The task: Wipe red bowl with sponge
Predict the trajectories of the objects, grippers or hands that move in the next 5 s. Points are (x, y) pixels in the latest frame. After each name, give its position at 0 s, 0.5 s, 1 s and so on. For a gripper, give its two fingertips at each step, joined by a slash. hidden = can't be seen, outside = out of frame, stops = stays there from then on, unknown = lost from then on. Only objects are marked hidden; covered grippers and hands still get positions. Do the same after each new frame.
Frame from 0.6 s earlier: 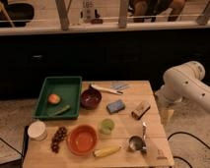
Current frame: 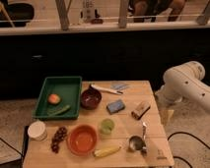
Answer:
robot's right gripper: (164, 123)/(157, 97) (164, 123)/(157, 97) (157, 122)/(150, 98) (151, 121)/(145, 99) (144, 120)/(137, 98) (139, 118)/(132, 98) (135, 117)/(128, 97) (131, 115)/(124, 96) (128, 115)/(121, 96) (127, 115)/(120, 97) (126, 115)/(120, 97)

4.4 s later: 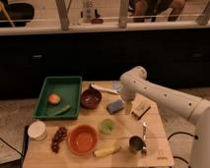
robot's right gripper: (127, 115)/(120, 97) (126, 115)/(120, 97) (126, 115)/(120, 98) (125, 115)/(119, 98) (125, 115)/(119, 98) (125, 115)/(119, 99) (125, 114)/(119, 99) (125, 113)/(120, 100) (126, 113)/(121, 99) (126, 112)/(122, 100) (126, 107)/(123, 101)

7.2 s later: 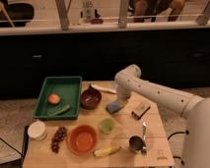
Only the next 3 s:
robot's right gripper: (123, 111)/(118, 98) (123, 113)/(115, 96) (121, 117)/(112, 100) (121, 117)/(113, 101) (121, 118)/(113, 101) (120, 113)/(116, 105) (121, 108)/(120, 106)

